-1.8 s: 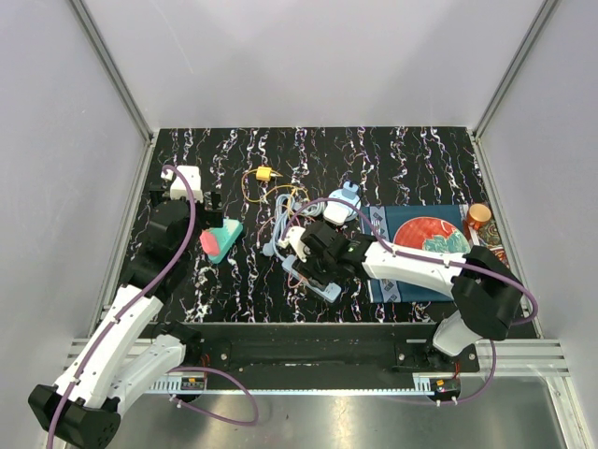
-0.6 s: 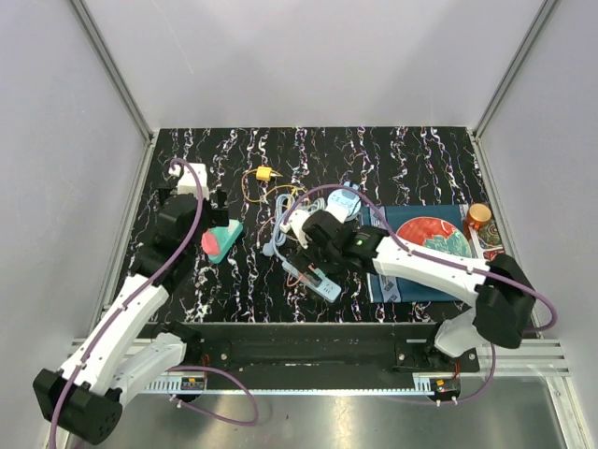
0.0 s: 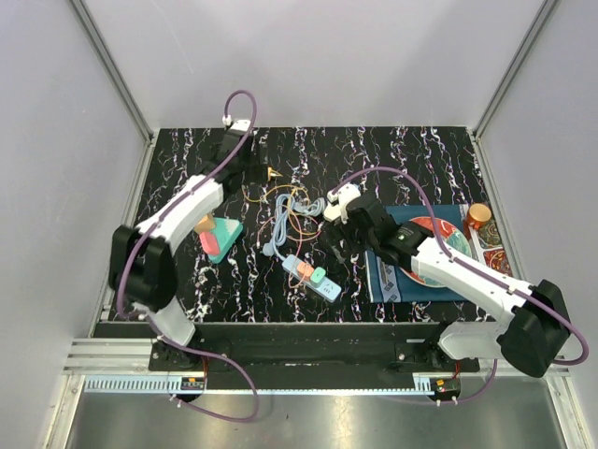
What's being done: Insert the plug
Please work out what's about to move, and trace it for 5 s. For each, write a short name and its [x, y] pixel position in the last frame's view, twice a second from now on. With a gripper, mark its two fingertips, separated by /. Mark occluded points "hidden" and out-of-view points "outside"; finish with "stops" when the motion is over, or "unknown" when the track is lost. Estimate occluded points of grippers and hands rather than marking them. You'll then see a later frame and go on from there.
yellow plug with cable: [264, 173] [264, 174] [263, 175] hidden [272, 138] [289, 155] [306, 170] [318, 170] [334, 169] [350, 167] [354, 210]
robot's left gripper: [228, 174]/[259, 173] [243, 158]/[270, 157] [254, 173]/[278, 172] [264, 177]/[274, 177] [262, 168]/[273, 168] [285, 163]/[297, 163] [305, 179]/[315, 180] [312, 179]/[322, 180] [312, 180]/[322, 181] [284, 186]/[310, 194] [251, 195]/[281, 205]
robot's right gripper: [336, 246]/[362, 227] [336, 247]/[363, 230] [335, 251]/[360, 233] [334, 251]/[360, 233] [333, 242]/[360, 226] [319, 189]/[351, 177] [317, 166]/[345, 164] [312, 169]/[333, 170] [315, 171]/[323, 171] [348, 155]/[358, 154] [350, 206]/[359, 202]

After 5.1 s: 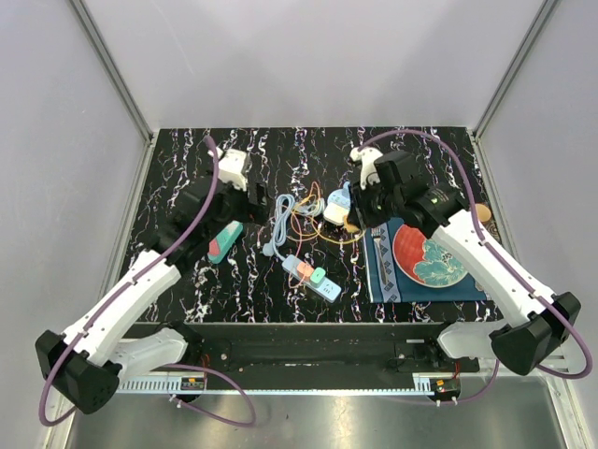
yellow plug with cable: [352, 224] [341, 266] [335, 280] [334, 285] [333, 287] [331, 288] [330, 288] [330, 287] [330, 288] stops
robot's left gripper: [242, 190]/[273, 200] [195, 183]/[230, 186] [173, 186]/[210, 186] stops
robot's right gripper: [350, 220]/[358, 216] [331, 273]/[338, 267] [327, 283]/[334, 277] [329, 282]/[336, 276] [327, 286]/[334, 280] [325, 285]/[331, 279] [324, 285]/[330, 279] [323, 284]/[329, 278] [324, 285]/[330, 279] [324, 286]/[329, 279] [321, 292]/[326, 284]

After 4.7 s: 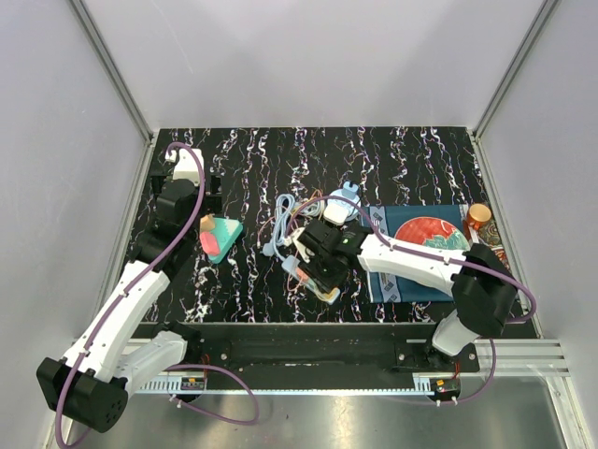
robot's left gripper: [173, 188]/[210, 188] [172, 187]/[209, 188] [171, 187]/[208, 187] [171, 187]/[208, 187] [171, 187]/[208, 187] [171, 187]/[208, 187] [171, 187]/[208, 187] [171, 187]/[208, 187] [170, 186]/[208, 187] [165, 188]/[204, 186] [138, 203]/[178, 192]
robot's right gripper: [322, 290]/[327, 283] [321, 292]/[326, 284] [320, 291]/[325, 284] [315, 294]/[326, 279] [317, 294]/[327, 280] [326, 290]/[327, 288] [326, 290]/[327, 288] [326, 291]/[328, 288] [323, 296]/[332, 281] [321, 249]/[342, 227] [389, 187]/[429, 186]

